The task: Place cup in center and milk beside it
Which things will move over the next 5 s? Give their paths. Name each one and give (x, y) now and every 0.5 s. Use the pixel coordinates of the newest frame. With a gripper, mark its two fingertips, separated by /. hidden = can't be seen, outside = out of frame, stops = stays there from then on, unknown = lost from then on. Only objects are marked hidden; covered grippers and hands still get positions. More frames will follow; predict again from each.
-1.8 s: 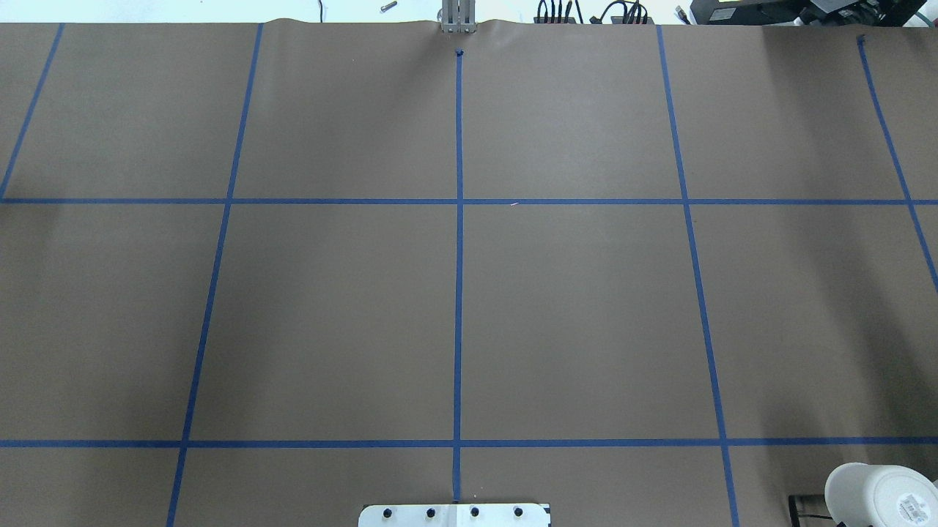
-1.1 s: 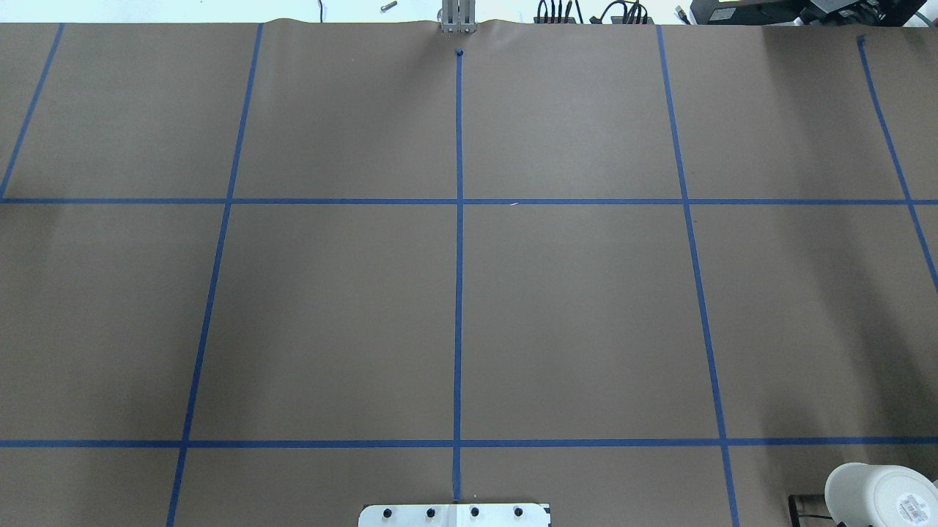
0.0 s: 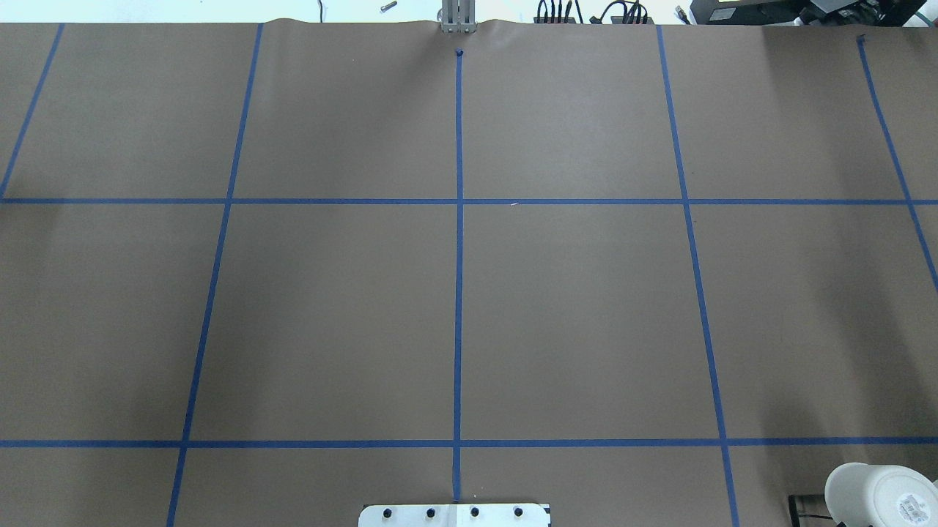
white mug: hidden hidden hidden hidden hidden hidden hidden hidden (809, 193) (587, 169) (493, 177)
robot's right gripper: outside outside outside outside outside outside outside outside (853, 167)/(855, 167) (610, 154)/(613, 153) (518, 170)/(520, 169)

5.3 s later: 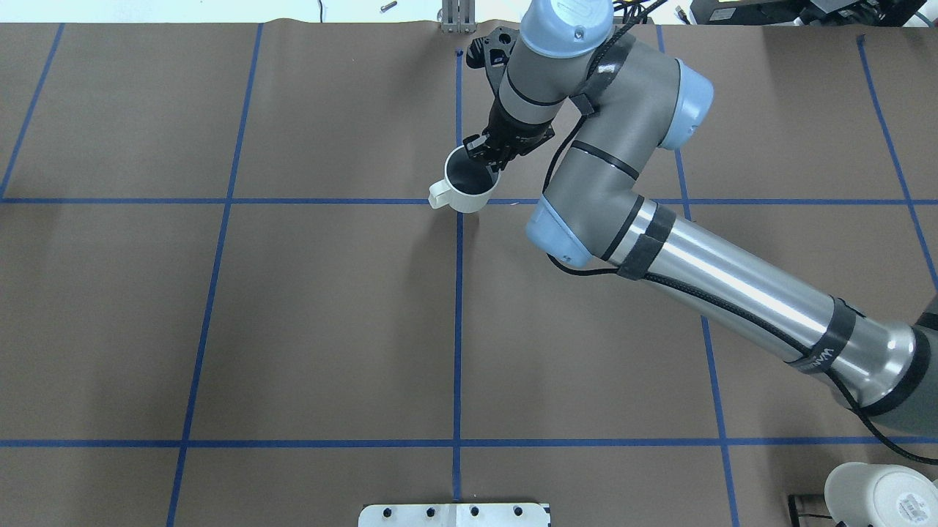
robot's right gripper: (496, 167)/(498, 167) (485, 173)/(487, 172) (481, 178)/(484, 177) (458, 177)/(491, 168) (472, 136)/(525, 127) (537, 135)/(589, 129) (563, 131)/(615, 126) (595, 131)/(646, 127) (600, 134)/(652, 130) (606, 139)/(658, 135) (606, 139)/(658, 135)

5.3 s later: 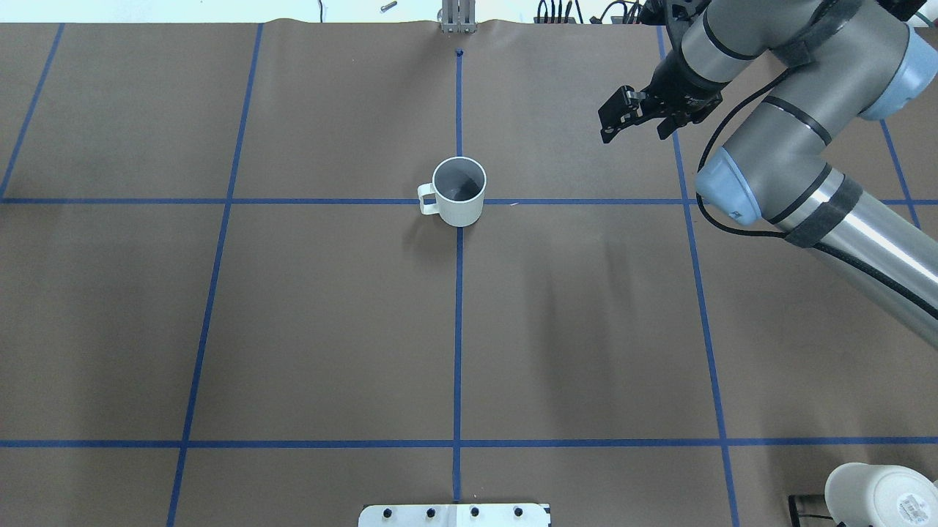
blue and white milk carton: hidden hidden hidden hidden hidden hidden (42, 161) (182, 96) (296, 109) (385, 120) (394, 125)
robot's left gripper: outside outside outside outside outside outside outside (160, 96)/(185, 63) (337, 116)/(356, 84) (364, 115)/(381, 83) (376, 124)/(391, 92)
robot's right gripper: (605, 138)/(657, 134) (605, 139)/(657, 135) (604, 141)/(656, 137) (602, 145)/(653, 140) (600, 146)/(652, 142) (605, 149)/(656, 144) (675, 158)/(728, 156) (764, 160)/(820, 163) (834, 170)/(892, 173) (851, 176)/(909, 178) (852, 176)/(910, 179)

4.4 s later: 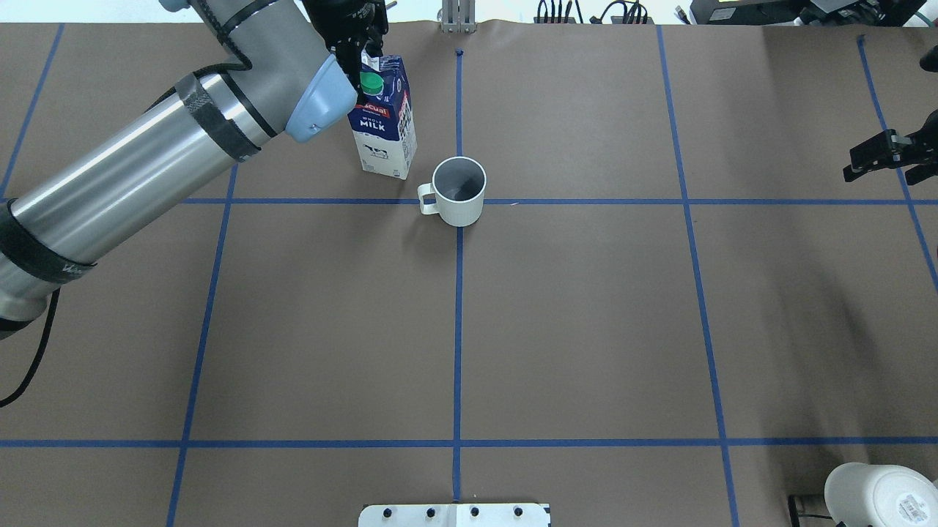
blue and white milk carton: (383, 119) (391, 124) (395, 131) (390, 139) stops
robot's left gripper: (364, 115)/(380, 84) (374, 122)/(389, 90) (377, 132)/(394, 99) (372, 131)/(398, 81) (318, 103)/(353, 49) (148, 96)/(210, 73) outside/(56, 108) outside outside outside outside
robot's right gripper: (849, 175)/(907, 178) (852, 176)/(911, 179) (852, 176)/(910, 178) (849, 172)/(908, 174) (854, 166)/(913, 169) (861, 159)/(920, 163) (872, 155)/(931, 156) (921, 143)/outside (937, 159)/outside (920, 172)/outside (893, 189)/outside

